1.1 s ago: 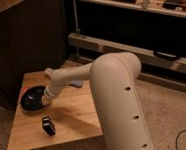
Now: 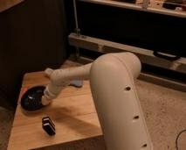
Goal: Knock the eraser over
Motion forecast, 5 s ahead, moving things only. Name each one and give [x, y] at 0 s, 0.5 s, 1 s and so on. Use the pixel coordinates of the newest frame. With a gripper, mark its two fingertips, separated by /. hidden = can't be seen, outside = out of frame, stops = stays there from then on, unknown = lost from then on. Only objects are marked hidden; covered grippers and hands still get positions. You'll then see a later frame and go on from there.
robot's right gripper: [42, 103]/[44, 102] [42, 103]/[44, 102] [42, 103]/[44, 102] [42, 103]/[44, 102] [42, 103]/[44, 102] [42, 103]/[44, 102] [42, 103]/[44, 102] [42, 103]/[44, 102] [43, 103]/[44, 102] [55, 103]/[56, 102] [68, 111]/[69, 110]

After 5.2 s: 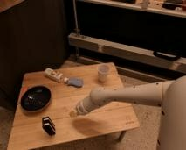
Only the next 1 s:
robot's right gripper: [70, 114]/[71, 113] [64, 119]/[65, 118] [52, 123]/[53, 121]

